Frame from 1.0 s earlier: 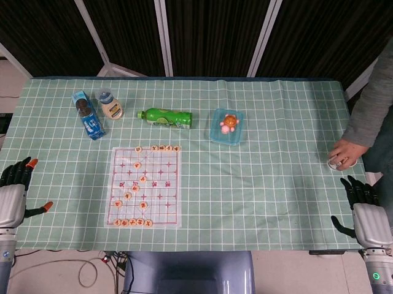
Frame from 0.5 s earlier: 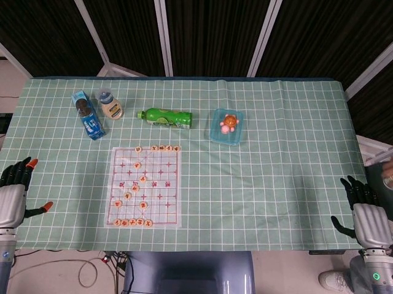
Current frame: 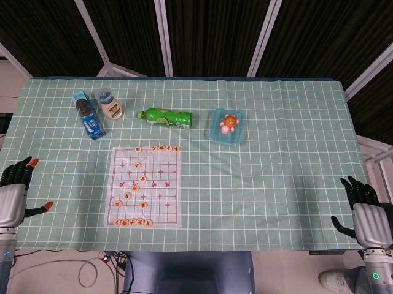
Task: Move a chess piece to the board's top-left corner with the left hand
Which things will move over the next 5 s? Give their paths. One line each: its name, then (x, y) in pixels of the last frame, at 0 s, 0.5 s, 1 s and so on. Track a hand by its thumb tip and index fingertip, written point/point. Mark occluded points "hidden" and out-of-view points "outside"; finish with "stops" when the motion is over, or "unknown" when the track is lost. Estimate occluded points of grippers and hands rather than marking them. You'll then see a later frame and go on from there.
left robot hand: (52, 203)/(37, 159) (54, 203)/(40, 160) (65, 200)/(56, 162) (89, 198)/(89, 173) (103, 205)/(106, 188) (109, 211)/(112, 196) (112, 209)/(115, 196) (115, 209)/(117, 198) stops

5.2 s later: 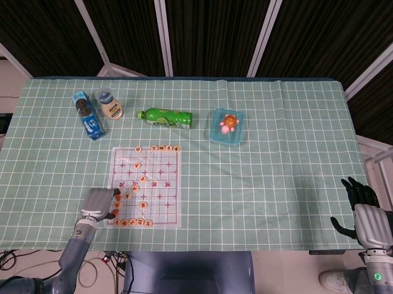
round wooden chess piece: (117, 204) (118, 202) (117, 191) (114, 176) (111, 164) (109, 157) (113, 153) (121, 149) (124, 149) stops
left robot hand: (116, 210)/(118, 199) (117, 207)/(119, 197) (116, 197)/(118, 186) (113, 181)/(114, 171) (110, 170)/(111, 159) (109, 162)/(109, 152) (113, 158)/(114, 148) (121, 154)/(121, 144) (124, 154)/(124, 144) (124, 154)/(124, 145) (124, 155)/(124, 141)

